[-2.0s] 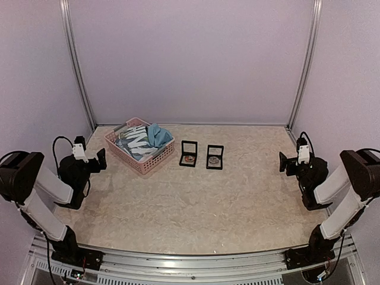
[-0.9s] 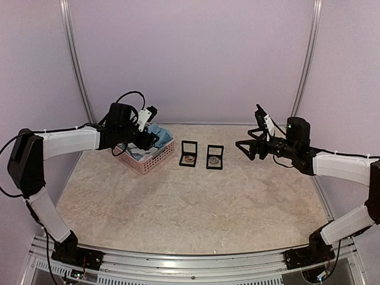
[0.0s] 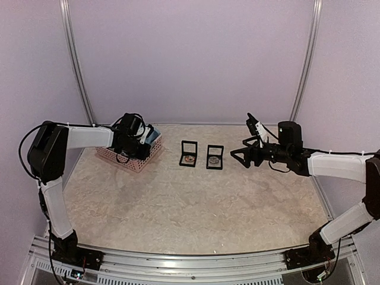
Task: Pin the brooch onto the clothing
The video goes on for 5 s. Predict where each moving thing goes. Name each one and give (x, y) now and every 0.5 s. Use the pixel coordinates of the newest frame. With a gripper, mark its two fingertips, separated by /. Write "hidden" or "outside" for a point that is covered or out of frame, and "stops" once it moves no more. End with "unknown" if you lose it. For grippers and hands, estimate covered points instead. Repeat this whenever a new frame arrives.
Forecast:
pink plastic basket: (129, 148) (106, 142) (106, 138) stops
light blue printed T-shirt: (133, 141) (109, 134) (109, 129) stops
black display case with silver brooch: (215, 157) (215, 157) (215, 157) (215, 157) (215, 157) (217, 156) (221, 153) (251, 145) (269, 143) stops
robot's left gripper: (146, 154)/(148, 155) (125, 141)/(126, 141) (127, 137)/(138, 139) (144, 112)/(159, 124) (150, 126)/(165, 140) (151, 131)/(165, 146) (151, 131)/(165, 146) (153, 134)/(167, 148) (154, 132)/(169, 146) (132, 122)/(150, 129) (79, 123)/(102, 120)
robot's right gripper: (231, 154)/(242, 143) (231, 155)/(243, 145) (229, 156)/(242, 145) (220, 153)/(228, 138) (217, 152)/(219, 143) (218, 150)/(218, 148) (225, 147)/(226, 146) (258, 140)/(259, 139) (277, 138)/(278, 138) (270, 132)/(285, 130) (184, 138)/(192, 124)

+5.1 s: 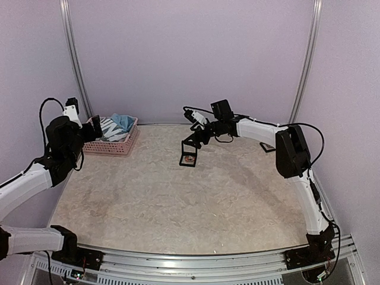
light blue printed T-shirt: (110, 129) (110, 129) (110, 129) (110, 129) (110, 129) (110, 129) (110, 129) (110, 129) (135, 144) (168, 163) (201, 183)
black display case with orange brooch: (189, 154) (189, 154) (188, 154) (209, 146) (230, 138) (248, 132) stops
robot's left gripper: (75, 121)/(98, 117) (80, 123)/(103, 119) (83, 122)/(106, 119) (83, 122)/(106, 120) (84, 123)/(106, 121) (85, 125)/(107, 123) (88, 121)/(111, 119) (98, 119)/(116, 117) (107, 135)/(107, 135) (120, 44)/(122, 44) (182, 160)/(183, 161)
robot's right gripper: (184, 143)/(191, 130) (190, 149)/(193, 144) (192, 150)/(193, 148) (204, 139)/(205, 138) (248, 126)/(249, 126) (253, 130)/(254, 130) (249, 133)/(259, 130) (248, 105)/(263, 97) (230, 110)/(245, 97) (230, 95)/(246, 83) (238, 113)/(256, 104)

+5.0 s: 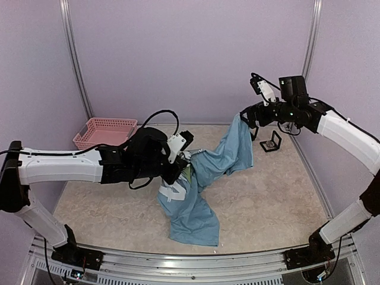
light blue printed T-shirt: (203, 184) (210, 173) (207, 170) (205, 165) (213, 151) (227, 137) (234, 132) (234, 131) (235, 142) (221, 161) (196, 163)
robot's left gripper: (184, 162)/(185, 163) (191, 137)/(207, 143) (155, 125)/(179, 132) (126, 142)/(151, 146) (146, 163)/(170, 175) (176, 177)/(194, 193) (189, 180)/(196, 186) (177, 173)/(177, 173) (121, 125)/(121, 125) (131, 168)/(131, 168) (126, 128)/(130, 128)
robot's right gripper: (239, 115)/(257, 107) (245, 144)/(264, 135) (221, 207)/(240, 194) (212, 201)/(212, 201) (225, 103)/(226, 103) (241, 73)/(241, 73) (248, 66)/(248, 66) (261, 52)/(261, 52) (316, 17)/(316, 17) (216, 102)/(217, 102) (220, 79)/(221, 79)

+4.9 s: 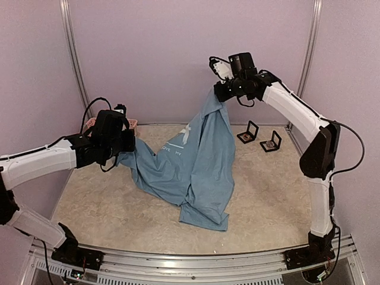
light blue printed T-shirt: (194, 168) (215, 134) (208, 139) (207, 143) (222, 181) (226, 184) (226, 185) (226, 185) (226, 185) (222, 182) (210, 171)
robot's left gripper: (128, 136)/(129, 136) (149, 135)/(167, 141) (193, 160)/(204, 171) (205, 168)/(214, 177) (206, 220)/(208, 237) (216, 199)/(217, 211) (209, 203)/(210, 210) (211, 200)/(212, 205) (211, 197)/(213, 202) (210, 194)/(210, 194) (126, 103)/(127, 103)
robot's right gripper: (217, 90)/(217, 90) (220, 68)/(220, 68) (215, 82)/(216, 82) (218, 85)/(218, 85) (228, 83)/(228, 83) (231, 87)/(231, 87) (231, 91)/(231, 91) (231, 91)/(231, 91) (231, 91)/(231, 91) (234, 91)/(235, 91) (280, 95)/(280, 95)

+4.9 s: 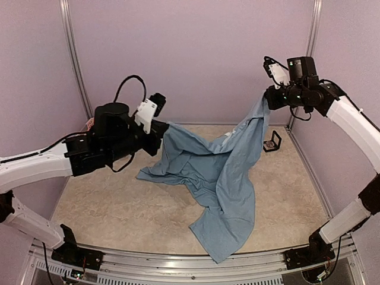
light blue printed T-shirt: (216, 177) (196, 150) (181, 78) (190, 134) (191, 170) (194, 180) (194, 185) (194, 187) (200, 197) (196, 206) (195, 207)
robot's left gripper: (168, 126)/(168, 126) (108, 99)/(108, 99) (101, 39)/(101, 39) (117, 112)/(117, 112) (115, 174)/(115, 173) (106, 204)/(112, 202) (110, 193)/(123, 192) (125, 205)/(133, 206) (139, 220)/(148, 222) (117, 214)/(131, 216) (121, 158)/(128, 158)
robot's right gripper: (265, 95)/(265, 95) (256, 86)/(256, 86) (257, 27)/(257, 27) (253, 119)/(253, 119) (250, 201)/(250, 201) (261, 226)/(266, 225) (255, 190)/(265, 189) (241, 197)/(241, 197) (251, 211)/(251, 211) (252, 195)/(252, 195) (227, 141)/(227, 141)

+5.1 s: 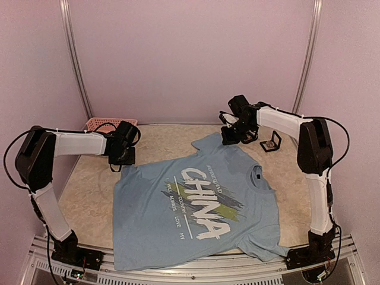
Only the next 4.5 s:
robot's left gripper: (121, 159)/(128, 159) (120, 164)/(123, 164) (122, 171)/(125, 171) (110, 168)/(113, 168) (106, 152)/(119, 152) (132, 154)/(155, 159) (136, 134)/(159, 139) (140, 141)/(162, 147) (140, 143)/(162, 150) (140, 143)/(162, 151)
robot's right gripper: (224, 143)/(224, 143) (226, 159)/(226, 159) (227, 158)/(227, 158) (229, 157)/(229, 157) (227, 143)/(227, 143) (240, 164)/(240, 164) (240, 125)/(248, 125) (240, 131)/(247, 130) (240, 137)/(251, 135) (240, 137)/(250, 136)

